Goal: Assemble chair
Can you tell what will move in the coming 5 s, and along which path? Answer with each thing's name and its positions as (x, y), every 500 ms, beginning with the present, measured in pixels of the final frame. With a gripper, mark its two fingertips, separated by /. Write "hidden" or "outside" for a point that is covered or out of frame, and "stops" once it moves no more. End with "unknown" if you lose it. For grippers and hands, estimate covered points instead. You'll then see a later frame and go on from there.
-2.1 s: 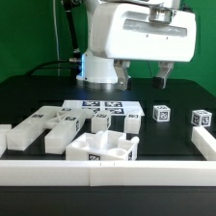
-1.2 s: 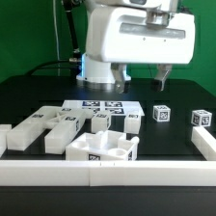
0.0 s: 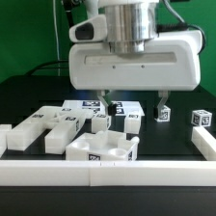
white chair seat: (103, 148) (103, 148) (103, 148) (103, 148) (103, 148) (103, 148) (107, 149) (122, 149) (127, 149) (154, 151) (175, 152)
gripper: (115, 116)/(153, 118) (111, 128)/(148, 132) (113, 142)/(150, 147) (114, 148)/(152, 152) (129, 151)/(137, 152) (132, 151)/(134, 151) (136, 150)/(138, 150) (151, 148)/(153, 148) (154, 148)/(156, 148) (180, 149)/(182, 149) (200, 149)/(202, 149)

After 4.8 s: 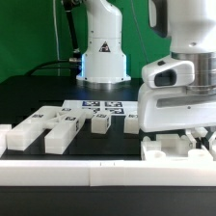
white chair seat: (174, 153) (177, 151) (180, 153) stops
gripper: (197, 150)/(199, 150) (202, 147)/(204, 147) (188, 146)/outside (160, 124)/(200, 123) (135, 113)/(171, 114) (129, 115)/(165, 116) (120, 117)/(154, 118) (115, 115)/(147, 117) (113, 113)/(144, 116) (113, 115)/(144, 116) (116, 116)/(148, 118)

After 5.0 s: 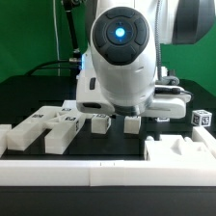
white chair leg: (133, 122) (133, 122) (133, 122) (133, 119) (141, 106) (142, 109) (155, 99) (159, 104) (174, 104) (186, 103) (193, 104)
gripper: (116, 116)/(148, 118) (118, 121)/(149, 122) (125, 122)/(141, 123) (127, 119)/(141, 119) (134, 103)/(149, 104) (135, 108)/(150, 108) (146, 98)/(163, 98) (152, 99)/(170, 99) (167, 93)/(186, 92) (176, 94)/(196, 93) (180, 93)/(200, 92)

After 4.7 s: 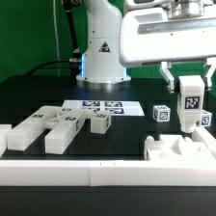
white chair leg: (191, 103) (195, 105) (198, 109) (201, 117) (204, 124) (206, 129) (206, 130) stops
gripper: (179, 91)/(199, 90) (187, 95)/(207, 94) (188, 97)/(208, 96) (193, 109)/(212, 108) (194, 115)/(212, 114) (196, 120)/(214, 120) (197, 121)/(214, 120) (186, 123)/outside (182, 118)/outside (185, 109)/outside (185, 119)/outside

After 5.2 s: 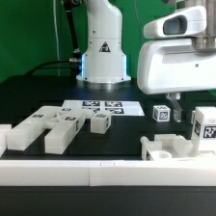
white chair seat: (178, 152) (178, 152) (178, 152) (180, 153) (183, 153) stops
gripper: (186, 120)/outside (187, 121)/outside (199, 120)/outside (199, 120)/outside (197, 120)/(214, 122) (199, 119)/(212, 124) (194, 118)/outside (189, 118)/outside (186, 120)/outside (185, 122)/outside (198, 121)/outside

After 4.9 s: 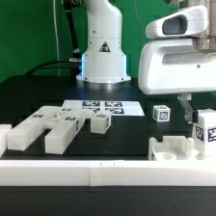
gripper: (193, 122)/outside (199, 121)/outside (197, 120)/outside (202, 120)/(214, 124) (204, 119)/(212, 124) (195, 117)/outside (193, 119)/outside (190, 121)/outside (200, 121)/outside (201, 121)/outside (205, 120)/outside

